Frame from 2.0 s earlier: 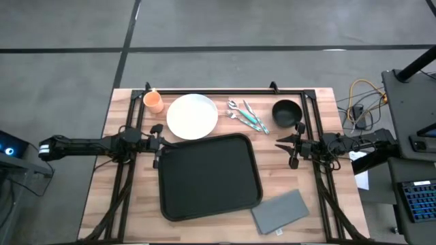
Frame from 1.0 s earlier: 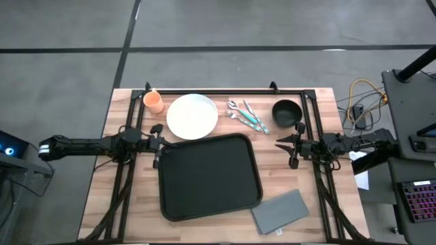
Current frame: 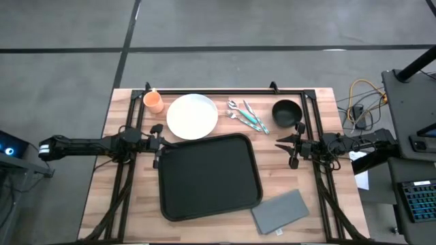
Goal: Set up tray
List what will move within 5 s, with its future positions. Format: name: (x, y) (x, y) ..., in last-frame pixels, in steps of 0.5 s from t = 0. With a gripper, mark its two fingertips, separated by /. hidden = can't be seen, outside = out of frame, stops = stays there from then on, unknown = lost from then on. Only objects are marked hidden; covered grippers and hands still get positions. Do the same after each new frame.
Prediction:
robot's left gripper: (178, 147)/(177, 149) (178, 147)/(177, 149) (178, 147)/(177, 149) (178, 147)/(178, 149) (178, 142)/(178, 144) (181, 140)/(181, 142) (185, 131)/(185, 138) (180, 118)/(182, 125) (169, 113)/(173, 118) (174, 128)/(175, 135) (175, 130)/(175, 137)

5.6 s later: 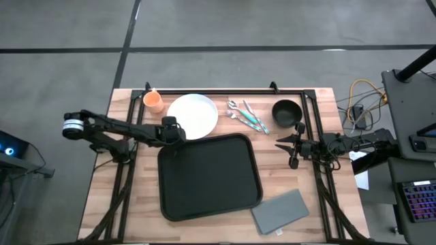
white plate: (192, 116) (187, 112) (184, 108) (191, 110) (201, 118) (197, 119) (186, 111) (191, 111) stops
robot's left gripper: (178, 131)/(178, 137) (179, 132)/(179, 136) (183, 129)/(183, 129) (186, 131)/(186, 131) (193, 140)/(193, 140) (190, 143)/(190, 143) (184, 133)/(184, 134) (186, 132)/(186, 132) (188, 129)/(188, 131) (189, 125)/(189, 130) (186, 125)/(187, 129)

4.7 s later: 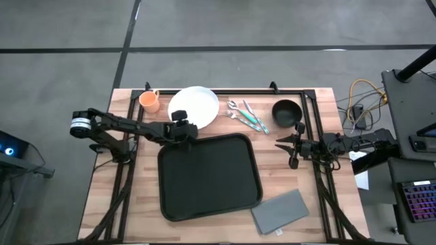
robot's left gripper: (190, 124)/(191, 128) (185, 125)/(186, 130) (180, 115)/(182, 119) (162, 101)/(166, 104) (154, 99)/(157, 101) (154, 99)/(158, 101) (153, 101)/(157, 103) (156, 105)/(156, 106) (159, 105)/(159, 105) (170, 119)/(170, 119) (178, 144)/(178, 144)

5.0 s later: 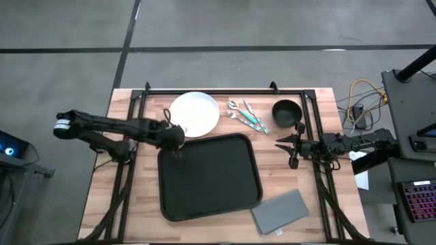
robot's left gripper: (178, 144)/(178, 144) (173, 156)/(173, 156) (173, 159)/(173, 159) (173, 160)/(173, 160) (172, 159)/(173, 160) (172, 158)/(174, 161) (174, 158)/(175, 161) (181, 154)/(182, 158) (183, 162)/(184, 165) (182, 165)/(183, 168) (178, 164)/(178, 167)

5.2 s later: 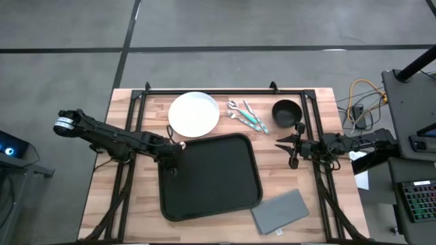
robot's left gripper: (176, 163)/(177, 166) (182, 161)/(183, 165) (194, 161)/(194, 165) (185, 169)/(182, 172) (171, 160)/(169, 165) (164, 159)/(162, 163) (161, 159)/(159, 163) (162, 159)/(160, 163) (164, 160)/(162, 164) stops
robot's right gripper: (275, 144)/(275, 142) (275, 144)/(275, 142) (275, 144)/(275, 142) (275, 145)/(275, 142) (275, 144)/(276, 141) (276, 143)/(276, 140) (278, 140)/(279, 137) (280, 134)/(281, 131) (283, 123)/(284, 120) (266, 114)/(267, 111) (244, 111)/(244, 108)

